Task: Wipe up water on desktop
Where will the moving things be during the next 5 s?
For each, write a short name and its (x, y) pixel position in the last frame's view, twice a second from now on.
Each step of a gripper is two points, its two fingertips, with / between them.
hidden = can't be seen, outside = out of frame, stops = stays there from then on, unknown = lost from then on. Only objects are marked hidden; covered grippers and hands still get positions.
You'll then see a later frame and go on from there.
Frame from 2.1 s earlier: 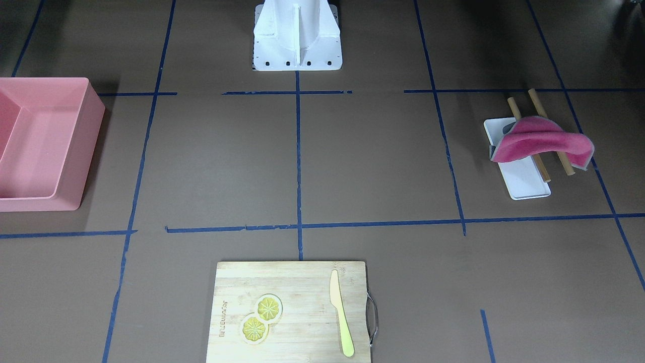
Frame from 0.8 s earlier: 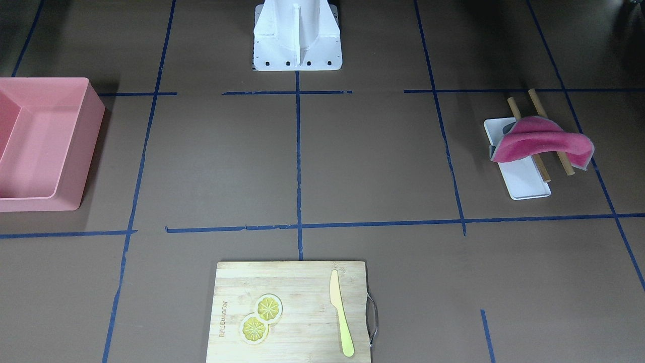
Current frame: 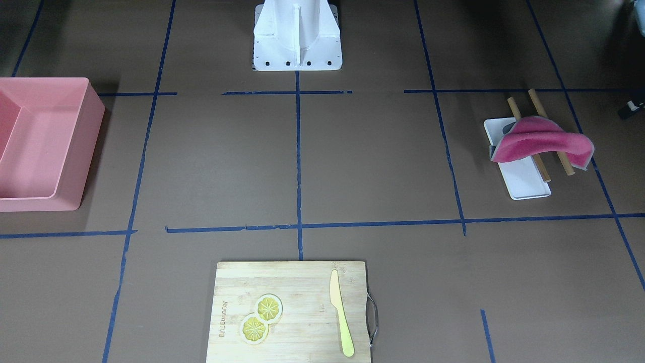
pink and grey cloth: (541, 141) (541, 141) (541, 141) (541, 141) (541, 141) (540, 140) (546, 138) (554, 134) (546, 133) (537, 132) (480, 148)
robot's left gripper: (644, 117)/(615, 115) (604, 123)/(578, 124) (585, 127)/(559, 129) (565, 130)/(541, 131) (561, 130)/(542, 132) (561, 132)/(546, 133) (566, 133)/(563, 133) (578, 126)/(576, 127) (593, 112)/(592, 112) (583, 112)/(581, 113) (498, 130)/(496, 131)

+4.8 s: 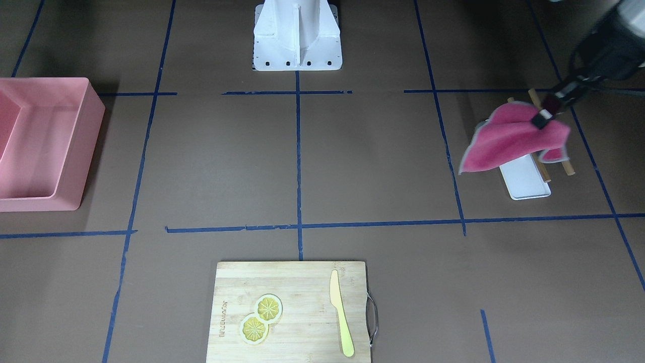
pink and grey cloth: (513, 137) (442, 158) (398, 165) (358, 161) (323, 145) (301, 136) (292, 132) (289, 131) (294, 131) (288, 128) (280, 125)
robot's left gripper: (536, 123)/(534, 124) (465, 146)/(463, 147) (408, 161)/(407, 161) (374, 149)/(373, 149) (339, 134)/(337, 134) (316, 126)/(314, 126) (302, 119)/(300, 119) (299, 120)/(297, 120) (300, 121)/(298, 121) (309, 122)/(295, 121) (323, 122)/(294, 120)
robot's right gripper: outside (14, 172)/outside (135, 163)/(89, 189) (229, 138)/(190, 166) (273, 122)/(239, 145) (289, 111)/(258, 135) (293, 109)/(262, 132) (294, 108)/(266, 130) (285, 120)/(282, 123) stops

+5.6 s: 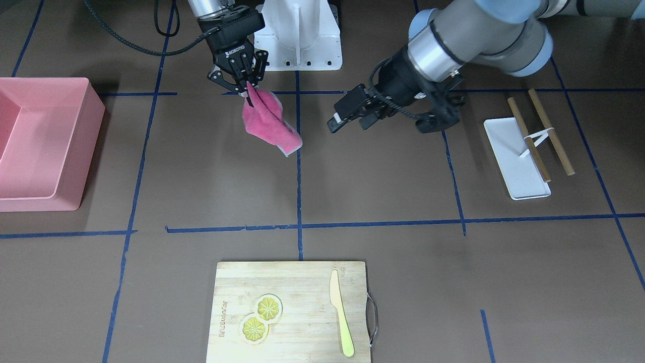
pink and grey cloth: (269, 121) (236, 128) (204, 135) (191, 151) (181, 166) (199, 161) (217, 156) (235, 150) (248, 147) (261, 143) (235, 153)
robot's left gripper: (360, 125)/(331, 127) (427, 104)/(390, 104) (488, 94)/(446, 94) (555, 74)/(508, 75) (607, 64)/(556, 66) (622, 62)/(572, 65) (635, 61)/(584, 65) (640, 62)/(588, 66) outside/(633, 82) outside outside
robot's right gripper: (257, 106)/(255, 107) (226, 110)/(225, 110) (191, 112)/(189, 112) (172, 119)/(170, 120) (151, 139)/(150, 139) (166, 152)/(165, 152) (201, 147)/(200, 148) (232, 134)/(230, 135) (250, 126)/(249, 127) (256, 125)/(255, 125) (236, 144)/(235, 145)

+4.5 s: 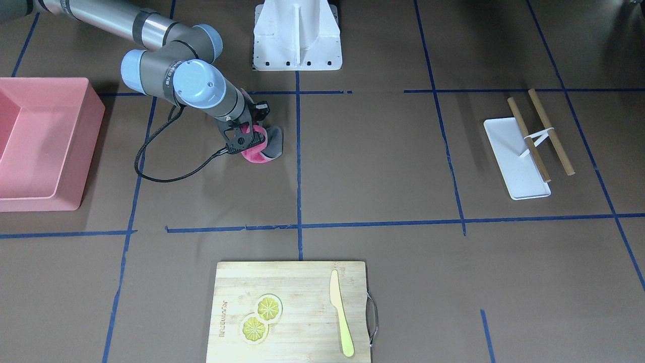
pink and grey cloth: (261, 143) (235, 153) (209, 163) (183, 174) (201, 159) (224, 142) (227, 139) (198, 159) (163, 164) (118, 146) (52, 131)
robot's right gripper: (256, 125)/(255, 125) (236, 144)/(235, 145) (200, 161)/(198, 161) (169, 156)/(167, 156) (192, 140)/(191, 140) (230, 113)/(229, 113) (233, 112)/(232, 112) (199, 140)/(198, 140) (164, 151)/(163, 151) (118, 123)/(116, 122) (10, 99)/(8, 99)

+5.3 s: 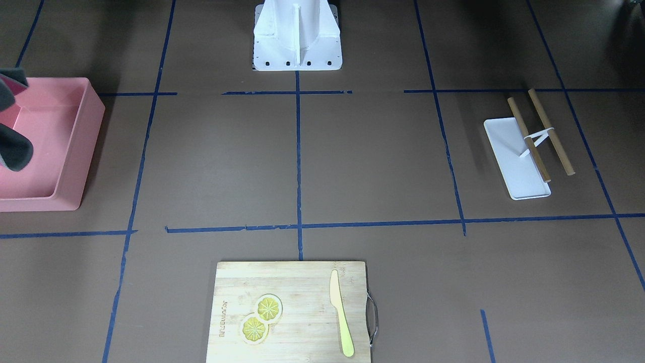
pink and grey cloth: (7, 121) (19, 132) (31, 144) (40, 153) stops

